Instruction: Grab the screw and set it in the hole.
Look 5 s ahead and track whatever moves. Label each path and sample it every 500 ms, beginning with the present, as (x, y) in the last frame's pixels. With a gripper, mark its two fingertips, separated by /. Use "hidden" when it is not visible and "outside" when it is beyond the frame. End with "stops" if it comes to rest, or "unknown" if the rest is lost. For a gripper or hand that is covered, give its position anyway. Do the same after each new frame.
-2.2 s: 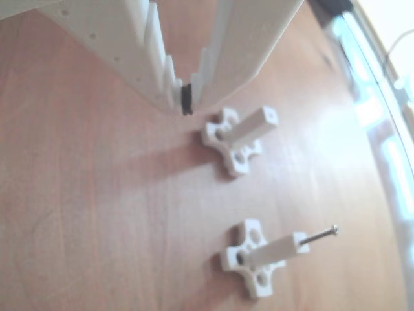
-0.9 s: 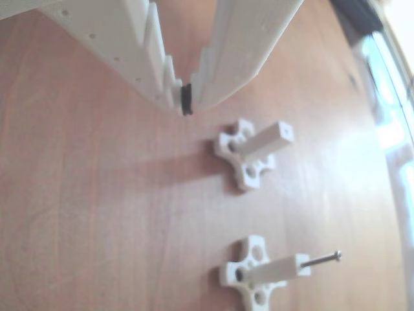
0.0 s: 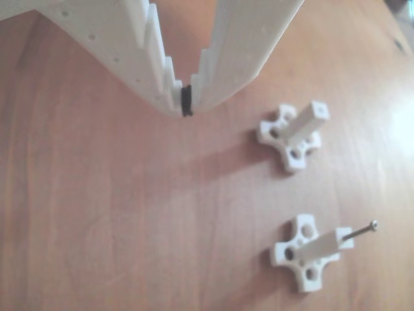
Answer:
metal screw: (358, 233) (338, 223) (303, 199) (263, 180) (223, 163) (203, 150) (197, 140) (197, 140) (201, 138) (201, 133) (201, 132)
white gripper: (185, 110)/(190, 110) (185, 114)/(190, 114) (185, 114)/(190, 114) (185, 113)/(199, 114) (186, 112)/(211, 113) (186, 112)/(218, 113) (186, 112)/(223, 113) (186, 112)/(230, 113) (186, 112)/(234, 113) stops

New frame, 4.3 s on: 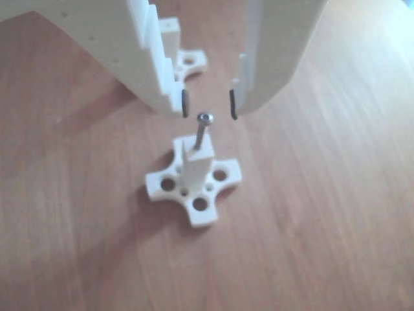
metal screw: (201, 134) (201, 132) (202, 130) (201, 128) (196, 124) (193, 121) (192, 117) stops
white gripper: (186, 112)/(234, 113) (186, 112)/(234, 113) (186, 112)/(234, 113) (186, 112)/(234, 113) (186, 112)/(234, 113) (186, 112)/(229, 112) (185, 112)/(209, 111) (184, 111)/(198, 111) stops

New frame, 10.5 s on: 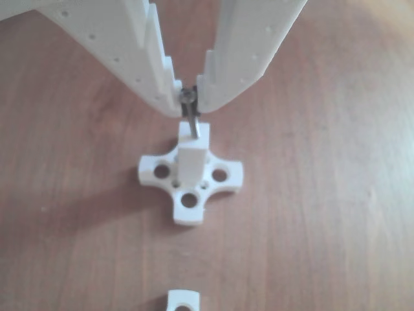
metal screw: (193, 115) (193, 115) (193, 115) (193, 115) (193, 115) (195, 114) (206, 99) (255, 85) (314, 71) (373, 57) (314, 82)
white gripper: (184, 110)/(197, 110) (184, 110)/(197, 110) (184, 110)/(197, 110) (184, 110)/(197, 110) (184, 110)/(199, 110) (185, 110)/(207, 110) (185, 110)/(225, 111) (185, 110)/(218, 110) (185, 110)/(204, 110) (185, 110)/(190, 110) (185, 109)/(190, 109)

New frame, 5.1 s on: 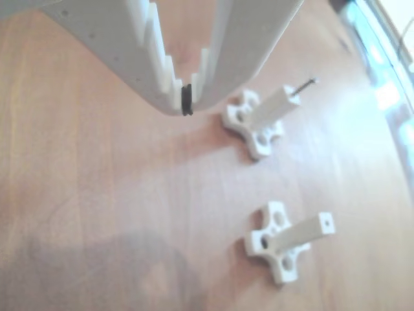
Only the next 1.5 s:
metal screw: (303, 87) (283, 89) stops

